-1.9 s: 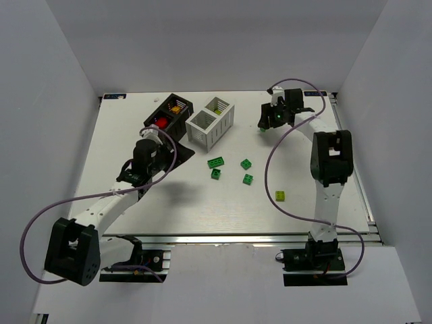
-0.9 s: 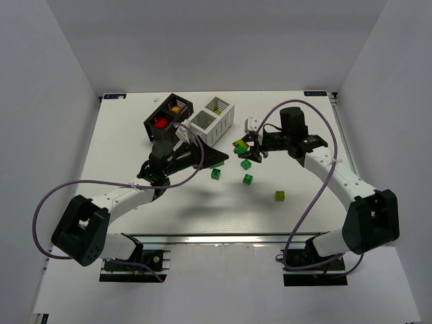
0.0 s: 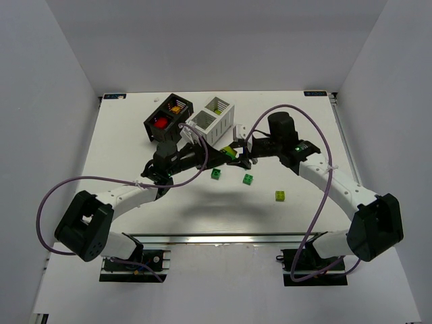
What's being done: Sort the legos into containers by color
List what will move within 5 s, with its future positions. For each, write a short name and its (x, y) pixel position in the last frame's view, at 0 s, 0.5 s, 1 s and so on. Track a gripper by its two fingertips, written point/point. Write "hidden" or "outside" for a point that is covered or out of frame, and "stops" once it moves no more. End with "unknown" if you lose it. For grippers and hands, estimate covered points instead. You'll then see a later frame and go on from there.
green lego brick: (229, 156) (229, 157) (221, 163) (214, 171) (217, 186) (216, 183) (215, 182) (215, 182) (211, 182) (209, 175) (207, 162)
lime lego brick: (229, 151) (229, 152) (221, 158) (214, 167) (219, 182) (217, 179) (216, 177) (217, 173) (224, 152) (223, 120) (219, 95)
robot's left gripper: (225, 159)/(231, 158) (228, 160)/(231, 159) (220, 164)/(225, 165) (211, 170)/(216, 176) (214, 182)/(218, 189) (212, 179)/(216, 187) (213, 177)/(217, 185) (212, 177)/(217, 185) (208, 178)/(213, 186) (205, 166)/(212, 170) (202, 161)/(210, 162)
robot's right gripper: (226, 162)/(226, 148) (225, 164)/(226, 150) (227, 174)/(227, 152) (228, 177)/(224, 155) (221, 180)/(214, 163) (223, 186)/(214, 172) (218, 184)/(212, 172) (217, 181)/(213, 173) (225, 153)/(224, 146) (219, 102)/(225, 98) (216, 100)/(222, 97)

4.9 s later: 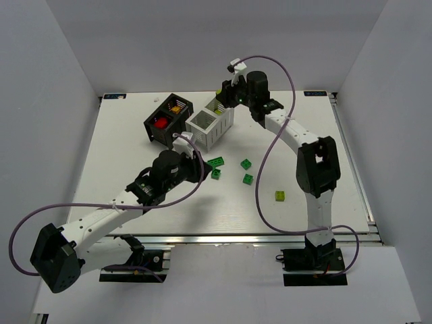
green lego brick: (208, 167) (204, 148) (202, 131) (203, 121) (204, 123) stops
lime lego brick: (220, 92) (216, 101) (215, 108) stops
robot's left gripper: (204, 164)/(211, 166) (199, 156)/(206, 156) (195, 124)/(202, 122) (197, 120)/(205, 118) (198, 120)/(205, 117) (196, 118)/(208, 114) (186, 120)/(195, 117) (170, 149)/(185, 143) (168, 153)/(182, 145) stops
robot's right gripper: (217, 97)/(223, 94) (215, 102)/(222, 99) (216, 101)/(230, 92) (252, 117)/(252, 117) (255, 139)/(255, 139) (256, 148)/(259, 143) (264, 165)/(269, 157) (273, 191)/(288, 182) (271, 197)/(286, 194) (273, 196)/(285, 194) (276, 195)/(283, 194)

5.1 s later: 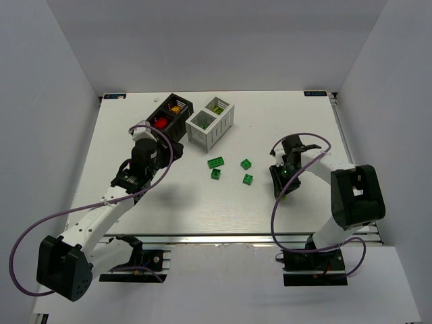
square lime lego brick: (280, 196) (267, 150) (231, 106) (219, 107) stops
robot's left gripper: (167, 152)/(182, 145) (169, 154)/(183, 147) (169, 159)/(183, 152) (169, 160)/(182, 152) (173, 164)/(187, 156) (179, 169)/(195, 161) (200, 167)/(216, 166) (210, 166)/(224, 167) (209, 171)/(221, 173) (211, 171)/(218, 173) (217, 154)/(225, 155)
robot's right gripper: (276, 196)/(283, 194) (262, 149)/(268, 145) (226, 104)/(231, 99) (216, 104)/(221, 100) (216, 103)/(223, 99) (213, 108)/(226, 97) (241, 118)/(242, 116) (260, 140)/(262, 136) (263, 139)/(266, 135) (263, 139)/(266, 135) (265, 141)/(267, 139)

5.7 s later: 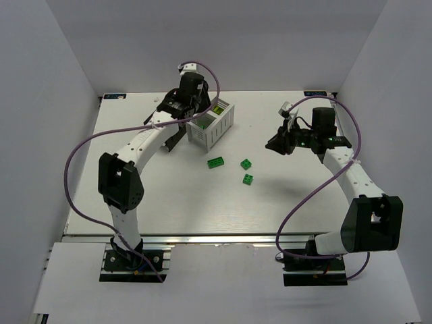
square green lego brick: (246, 164) (246, 164) (246, 164) (246, 164) (246, 164) (246, 164) (246, 164) (243, 158) (231, 137) (216, 119) (206, 121)
robot's left gripper: (201, 103)/(209, 102) (201, 112)/(208, 111) (199, 113)/(211, 111) (187, 117)/(203, 115) (173, 149)/(190, 144) (170, 162)/(186, 156) (171, 164)/(186, 157) (171, 165)/(186, 158) (172, 166)/(187, 159) stops
robot's right gripper: (265, 145)/(268, 142) (265, 147)/(269, 142) (264, 154)/(268, 149) (255, 163)/(259, 158) (243, 166)/(254, 156) (243, 168)/(253, 159) (244, 167)/(252, 160) (245, 164)/(249, 160) (233, 144)/(236, 138) (216, 123)/(219, 117) (205, 121)/(208, 116)

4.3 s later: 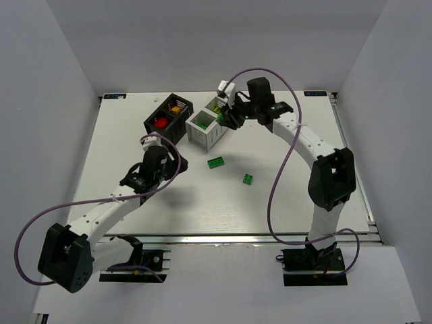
square green lego brick: (221, 119) (207, 120) (205, 123) (203, 125) (204, 126) (204, 126) (204, 126) (204, 126) (204, 126) (204, 126) hidden
robot's left gripper: (172, 168)/(186, 161) (172, 169)/(187, 162) (173, 168)/(188, 162) (179, 169)/(196, 164) (194, 168)/(212, 173) (212, 153)/(223, 163) (218, 152)/(227, 163) (216, 153)/(224, 163) (217, 155)/(223, 164) (220, 159)/(225, 165) (223, 158)/(228, 163)
robot's right gripper: (219, 123)/(222, 117) (206, 123)/(210, 117) (202, 124)/(207, 116) (202, 130)/(209, 114) (239, 119)/(241, 114) (258, 133)/(261, 127) (263, 134)/(265, 129) stops

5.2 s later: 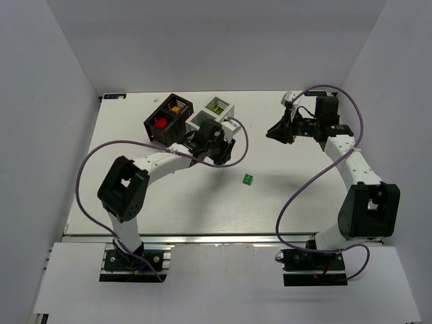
square green lego brick: (248, 180) (248, 180) (248, 180) (248, 180) (248, 180) (248, 180) (248, 180) (248, 181) hidden hidden (207, 138)
robot's left gripper: (223, 153)/(229, 157) (210, 109)/(217, 111) (205, 106)/(212, 107) (199, 106)/(212, 107) (192, 106)/(211, 107) (169, 132)/(189, 131) (157, 158)/(176, 153) (155, 159)/(175, 154) (154, 161)/(174, 155) (153, 161)/(172, 155) (151, 163)/(171, 156)
robot's right gripper: (266, 134)/(267, 132) (267, 136)/(267, 135) (266, 139)/(268, 137) (266, 144)/(268, 139) (253, 172)/(255, 154) (257, 188)/(248, 169) (254, 189)/(243, 173) (251, 183)/(241, 174) (249, 181)/(243, 176) (223, 162)/(220, 155) (200, 129)/(203, 122)

